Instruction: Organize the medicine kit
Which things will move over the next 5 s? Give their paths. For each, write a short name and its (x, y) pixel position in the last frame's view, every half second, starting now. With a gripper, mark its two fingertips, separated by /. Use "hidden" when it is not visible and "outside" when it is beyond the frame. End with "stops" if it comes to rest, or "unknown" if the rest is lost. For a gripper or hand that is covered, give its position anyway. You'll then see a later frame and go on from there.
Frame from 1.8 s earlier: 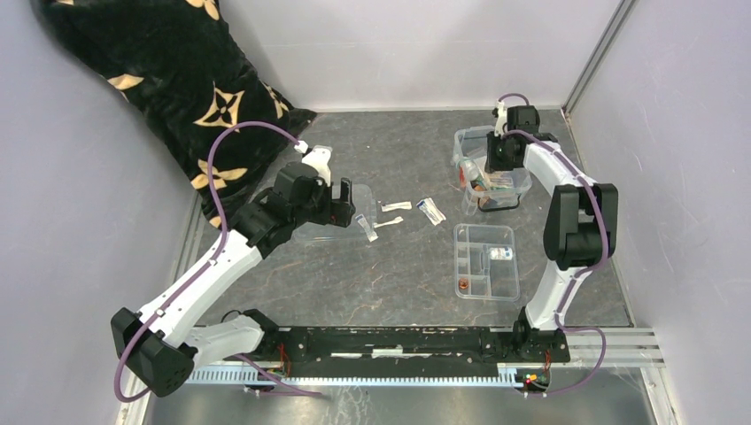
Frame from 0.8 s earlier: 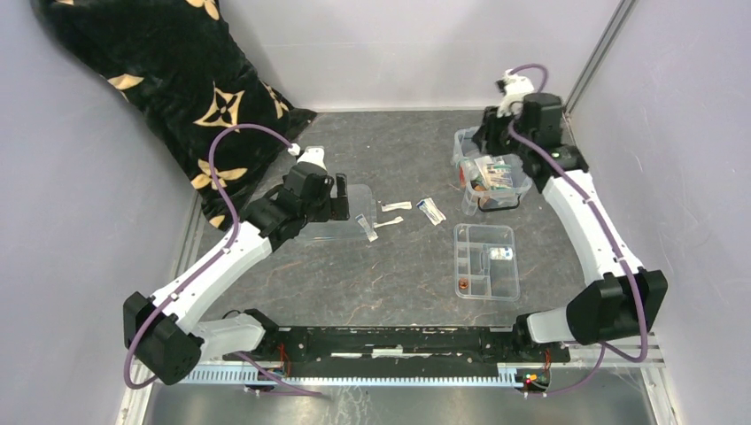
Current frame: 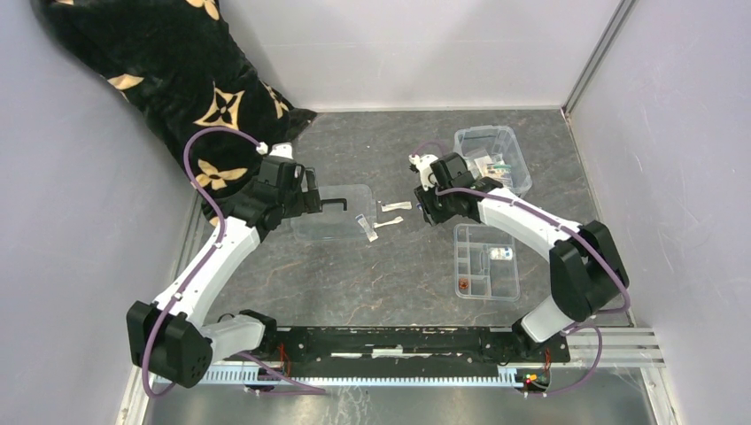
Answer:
white bandage strip: (397, 207) (397, 207) (397, 207) (397, 207) (397, 207) (397, 207) (400, 209) (415, 221) (449, 245) (473, 238) (477, 228)
robot's right gripper: (426, 218)/(433, 214) (416, 209)/(422, 204) (397, 199)/(406, 183) (397, 205)/(403, 188) (394, 213)/(399, 196) (395, 213)/(399, 204) (398, 212)/(400, 209) (417, 223)/(420, 221) (451, 245)/(454, 243) (475, 240)/(479, 239) (481, 232)/(485, 231)

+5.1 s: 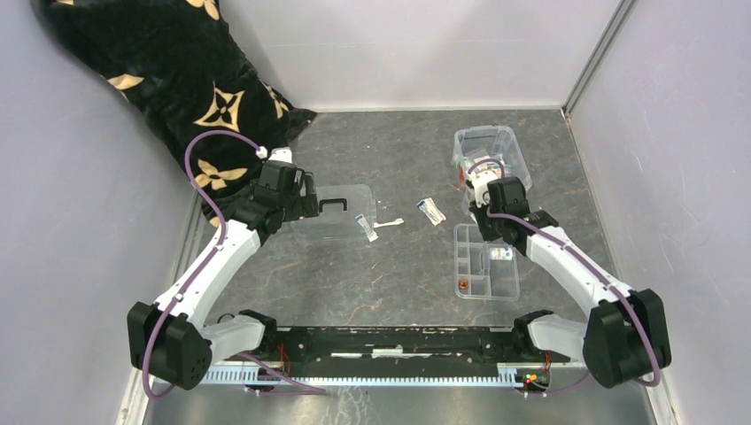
clear compartment tray: (486, 262) (486, 262) (486, 262) (486, 262) (486, 262) (484, 262) (475, 265) (447, 275) stops
white bandage strip: (478, 225) hidden hidden (492, 238) (492, 238) hidden hidden hidden (438, 244) stops
robot's left gripper: (278, 209)/(312, 205) (284, 210)/(317, 206) (286, 209)/(319, 205) (286, 209)/(319, 205) (286, 209)/(319, 205) (285, 209)/(318, 205) (285, 209)/(318, 205) (284, 209)/(317, 205) (267, 203)/(301, 197) (258, 203)/(293, 195) (257, 203)/(293, 195)
robot's right gripper: (482, 228)/(485, 227) (485, 232)/(488, 230) (485, 237)/(489, 232) (485, 236)/(494, 226) (464, 235)/(479, 229) (447, 258)/(471, 252) (430, 272)/(451, 265) (413, 256)/(434, 243) (404, 234)/(414, 217) (385, 225)/(387, 209) (386, 232)/(386, 219)

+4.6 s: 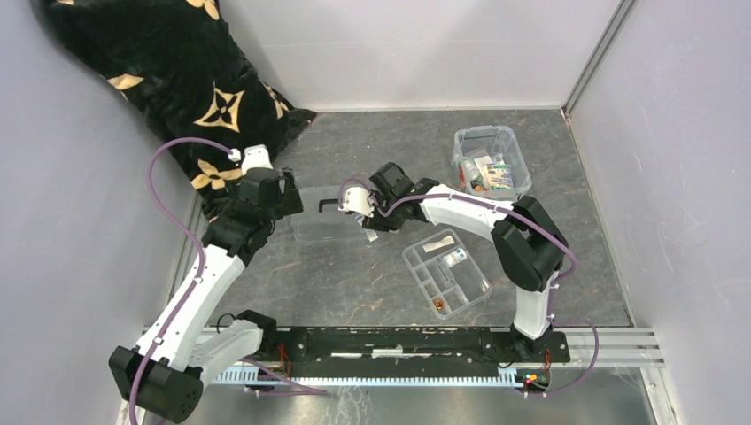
thin twisted white bandage: hidden hidden hidden hidden (411, 227) (432, 244) (437, 245) (438, 251) stops
robot's right gripper: (384, 227)/(386, 211) (387, 233)/(387, 221) (387, 226)/(387, 223) (389, 222)/(389, 222) (404, 224)/(404, 224) (435, 234)/(435, 234) (439, 240)/(439, 240) (440, 241)/(443, 244) (436, 213)/(446, 215) (418, 196)/(431, 188) (427, 206)/(437, 198)

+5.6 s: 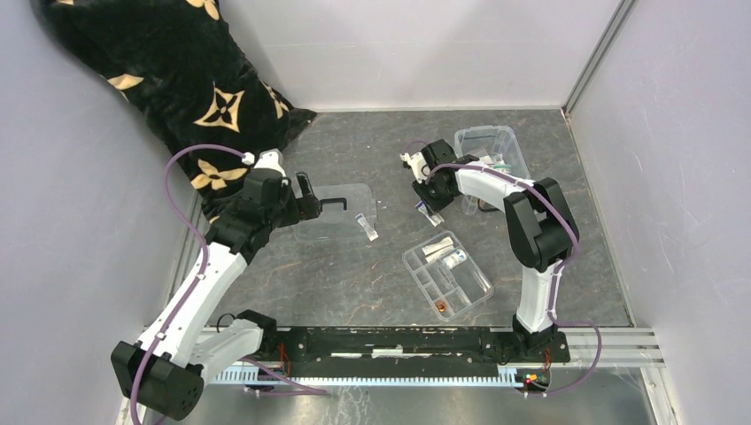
wide blue-white packet: (429, 212) (431, 213) (432, 219) (435, 232) (437, 244) stops
robot's left gripper: (285, 210)/(317, 202) (306, 213)/(337, 208) (342, 220)/(372, 221) (347, 223)/(377, 226) (345, 222)/(375, 225) (343, 221)/(374, 224) (343, 221)/(374, 223) (328, 222)/(360, 221) (277, 213)/(307, 200) (271, 214)/(301, 201) (271, 214)/(301, 201)
robot's right gripper: (430, 212)/(434, 209) (434, 212)/(434, 212) (436, 225)/(436, 225) (442, 243)/(442, 243) (439, 246)/(439, 246) (438, 245)/(439, 247) (438, 241)/(441, 246) (432, 213)/(441, 213) (373, 222)/(384, 215) (371, 240)/(381, 232) (371, 241)/(383, 231)

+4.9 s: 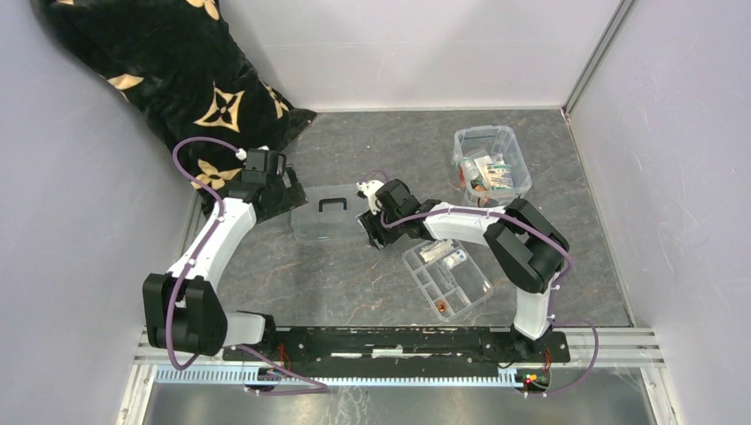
clear lid with black handle: (334, 212) (333, 212) (333, 209) (343, 213) (362, 221) (359, 219) (317, 199) stops
narrow blue-white sachet: (367, 228) (366, 227) (367, 221) (380, 225) (399, 232) (409, 232) (411, 227) (437, 232) hidden (437, 244) hidden
robot's left gripper: (271, 214)/(302, 201) (269, 212)/(299, 199) (270, 215)/(300, 201) (273, 216)/(303, 202) (281, 213)/(309, 200) (284, 215)/(312, 202) (284, 218)/(312, 205) (288, 216)/(316, 204) (294, 216)/(321, 205) stops
robot's right gripper: (372, 242)/(383, 232) (370, 235)/(380, 227) (375, 229)/(376, 228) (387, 231)/(387, 231) (415, 244)/(415, 244) (422, 236)/(422, 236) (428, 239)/(428, 239) (452, 241)/(452, 241) (451, 236)/(451, 236) (444, 247)/(444, 247) (444, 249)/(442, 237)

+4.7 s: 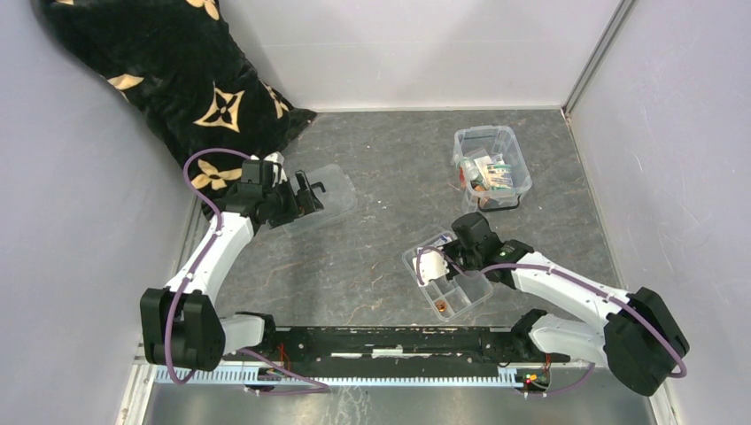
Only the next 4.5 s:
robot's left gripper: (294, 217)/(321, 206) (294, 218)/(321, 207) (293, 217)/(321, 206) (290, 211)/(318, 200) (321, 214)/(350, 210) (320, 217)/(349, 212) (318, 217)/(348, 211) (316, 216)/(346, 211) (313, 217)/(344, 212) (300, 206)/(330, 196)
robot's right gripper: (445, 253)/(444, 249) (441, 237)/(442, 229) (433, 233)/(447, 227) (454, 220)/(487, 213) (434, 238)/(446, 234) (429, 248)/(439, 244) (430, 252)/(440, 248) (432, 248)/(440, 243) (430, 243)/(439, 237) (456, 228)/(471, 223)

